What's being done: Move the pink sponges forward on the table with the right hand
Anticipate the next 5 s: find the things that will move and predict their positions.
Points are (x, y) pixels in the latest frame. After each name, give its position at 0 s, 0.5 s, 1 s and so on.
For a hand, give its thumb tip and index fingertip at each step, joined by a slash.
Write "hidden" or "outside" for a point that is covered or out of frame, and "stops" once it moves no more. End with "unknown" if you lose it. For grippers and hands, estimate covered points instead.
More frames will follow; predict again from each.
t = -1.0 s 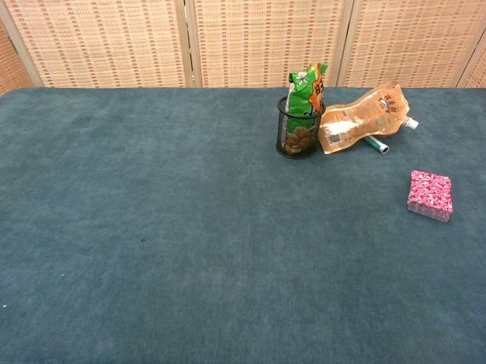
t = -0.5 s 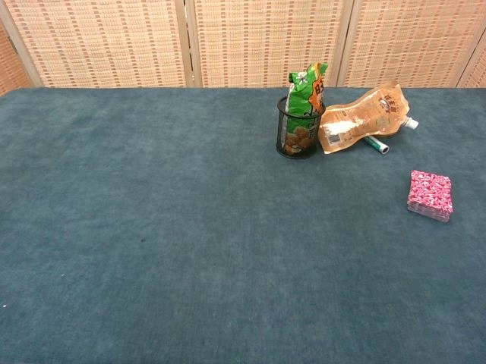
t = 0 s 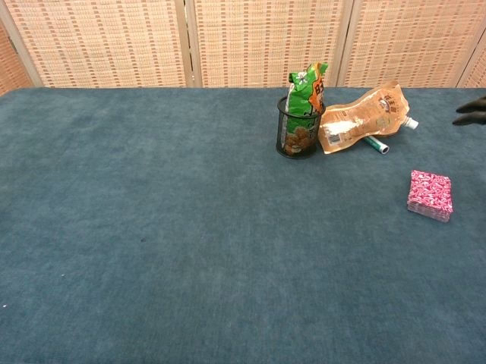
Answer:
pink patterned sponge: (431, 192) (431, 192) (431, 192) (431, 192) (431, 192) (433, 192) (433, 193) (436, 192) (435, 186) (413, 206) (393, 240)
right robot hand: (484, 165)/(453, 123) (482, 202)/(410, 158) (464, 207)/(398, 174) (453, 206)/(392, 176) (451, 205)/(399, 181) (453, 204)/(406, 182) (453, 204)/(406, 183) (451, 204)/(406, 184) (452, 196)/(408, 176) (434, 212)/(384, 192) (415, 242)/(352, 219)

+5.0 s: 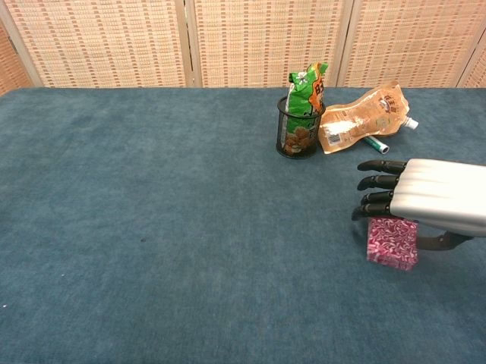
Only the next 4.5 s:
pink patterned sponge: hidden (429, 196) (429, 196) (429, 196) (429, 196) (430, 196) (432, 196) (435, 202) (443, 221) (459, 254)
right robot hand: (415, 242)/(352, 219) (431, 221)/(354, 187) (455, 208)/(379, 178) (458, 206)/(391, 181) (451, 208)/(396, 186) (448, 208)/(401, 190) (447, 207)/(403, 189) (451, 213)/(405, 194) (462, 230)/(411, 210) (478, 262)/(426, 239)

